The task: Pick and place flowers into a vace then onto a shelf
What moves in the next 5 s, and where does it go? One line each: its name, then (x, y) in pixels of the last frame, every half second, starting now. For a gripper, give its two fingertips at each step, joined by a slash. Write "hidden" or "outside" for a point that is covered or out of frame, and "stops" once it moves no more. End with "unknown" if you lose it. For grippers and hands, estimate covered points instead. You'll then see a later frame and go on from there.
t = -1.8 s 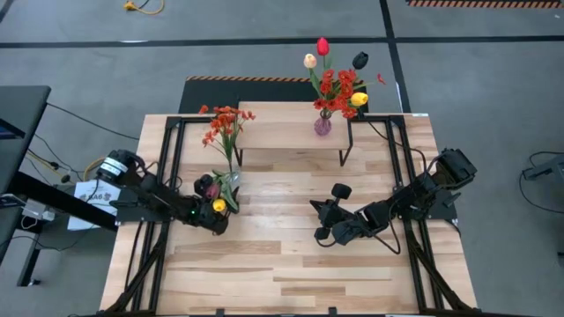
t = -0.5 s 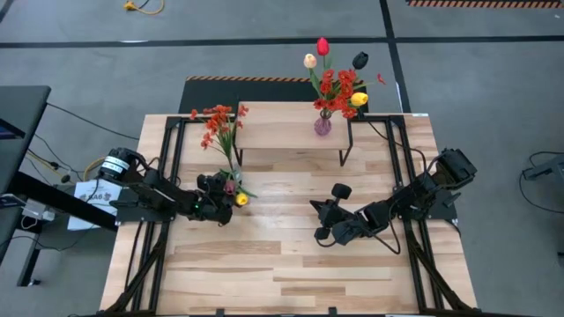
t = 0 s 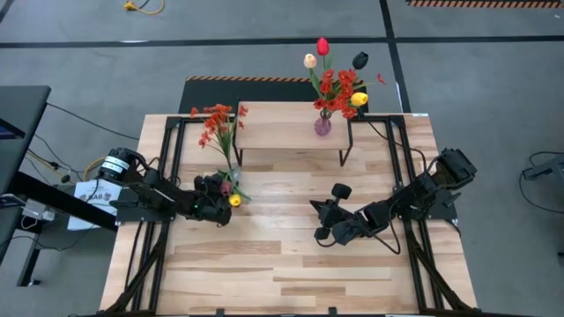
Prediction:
clear glass vase with flowers: (232, 175) (231, 175) (234, 174) (234, 174) (234, 174) (234, 175) (234, 179) (236, 178) (238, 163) (240, 137) (248, 119)
robot's left gripper: (224, 175)/(239, 181) (224, 175)/(238, 182) (227, 170)/(243, 176) (227, 169)/(241, 174) (230, 170)/(239, 173) (231, 173)/(239, 177) (234, 181)/(243, 185) (240, 183)/(247, 190) (240, 169)/(249, 176) (239, 141)/(248, 148) (248, 125)/(256, 131)

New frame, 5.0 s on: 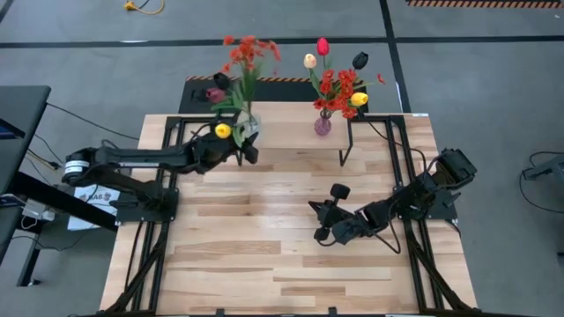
robot's left gripper: (248, 125)/(256, 131) (248, 121)/(257, 126) (246, 117)/(255, 121) (247, 119)/(257, 123) (248, 121)/(259, 125) (247, 122)/(258, 126) (250, 124)/(261, 130) (249, 125)/(263, 133) (246, 126)/(260, 134) (243, 129)/(257, 138) (233, 135)/(247, 144)

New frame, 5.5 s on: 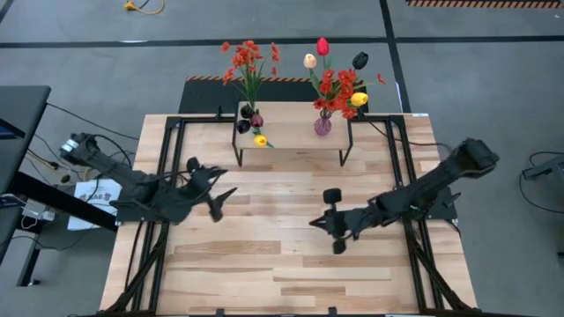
robot's left gripper: (230, 170)/(238, 186) (224, 196)/(222, 216) (214, 191)/(210, 209) (217, 201)/(212, 218) stops
robot's right gripper: (307, 221)/(307, 221) (338, 211)/(338, 211) (348, 207)/(348, 207) (348, 208)/(348, 208) (346, 203)/(346, 203) stops

